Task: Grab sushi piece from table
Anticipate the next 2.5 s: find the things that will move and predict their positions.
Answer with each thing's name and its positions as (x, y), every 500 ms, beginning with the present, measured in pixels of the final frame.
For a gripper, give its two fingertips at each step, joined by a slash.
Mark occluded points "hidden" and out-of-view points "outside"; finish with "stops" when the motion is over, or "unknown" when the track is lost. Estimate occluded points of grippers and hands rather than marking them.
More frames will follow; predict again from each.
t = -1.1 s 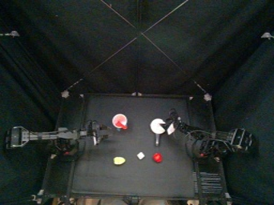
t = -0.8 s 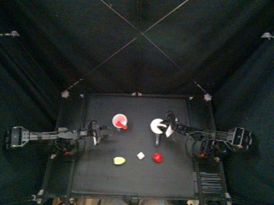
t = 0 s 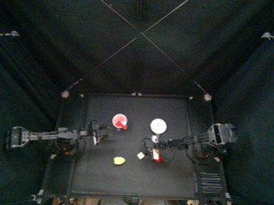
robot's right gripper: (144, 156)/(143, 147) (140, 162)/(139, 152) stops

